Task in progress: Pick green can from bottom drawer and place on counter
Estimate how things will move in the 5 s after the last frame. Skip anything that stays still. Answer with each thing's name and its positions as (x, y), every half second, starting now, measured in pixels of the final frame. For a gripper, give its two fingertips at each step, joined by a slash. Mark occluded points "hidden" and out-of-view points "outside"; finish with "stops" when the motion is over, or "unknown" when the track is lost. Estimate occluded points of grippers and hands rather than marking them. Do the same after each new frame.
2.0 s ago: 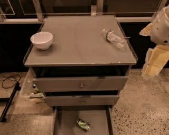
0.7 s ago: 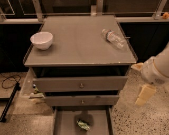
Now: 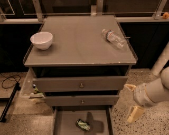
robot gripper: (124, 85)/(129, 122) (124, 90)/(128, 125) (121, 96)/(124, 128) (116, 102)/(118, 132) (112, 108)/(112, 134) (108, 110)/(109, 134) (105, 113)/(106, 134) (101, 112)/(100, 134) (98, 111)/(95, 134) (97, 111)/(93, 134) (96, 112)/(92, 134)

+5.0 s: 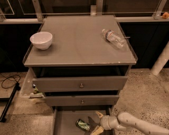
green can: (83, 125) (83, 125) (83, 125) (83, 125) (83, 125) (83, 125) (83, 125) (83, 125) (84, 124) (85, 124) (87, 122)
robot gripper: (96, 112)/(92, 134) (93, 112)/(89, 134) (91, 113)/(86, 134) (91, 114)/(86, 134) (90, 116)/(85, 134) (89, 118)/(84, 134) (87, 122)/(83, 132) (87, 122)/(83, 131) (87, 121)/(84, 130) (88, 121)/(85, 131) (90, 119)/(88, 129)

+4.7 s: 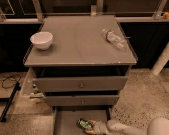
green can: (85, 124) (88, 121) (92, 119) (95, 116) (97, 113) (99, 110) (101, 105) (102, 97) (104, 91) (97, 75) (91, 60)
robot gripper: (88, 121)/(86, 131) (92, 118)/(89, 128) (95, 115)/(93, 126) (98, 112)/(96, 123) (100, 109)/(98, 121) (102, 106)/(101, 118) (104, 99)/(103, 112) (105, 92)/(105, 106) (106, 85)/(107, 99) (99, 69)/(102, 84) (93, 53)/(96, 69)

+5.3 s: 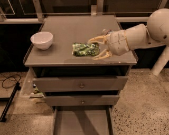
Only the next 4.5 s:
green can: (86, 50) (86, 48) (85, 44) (85, 34) (87, 31) (87, 36) (88, 40) (88, 41) (88, 42) (88, 43)
robot gripper: (88, 42)/(93, 59) (87, 41)/(92, 57) (87, 36)/(91, 52) (89, 27)/(90, 42) (91, 25)/(90, 39) (91, 30)/(91, 42) (91, 34)/(92, 46) (91, 35)/(91, 47) (91, 36)/(92, 49) (91, 36)/(92, 51)

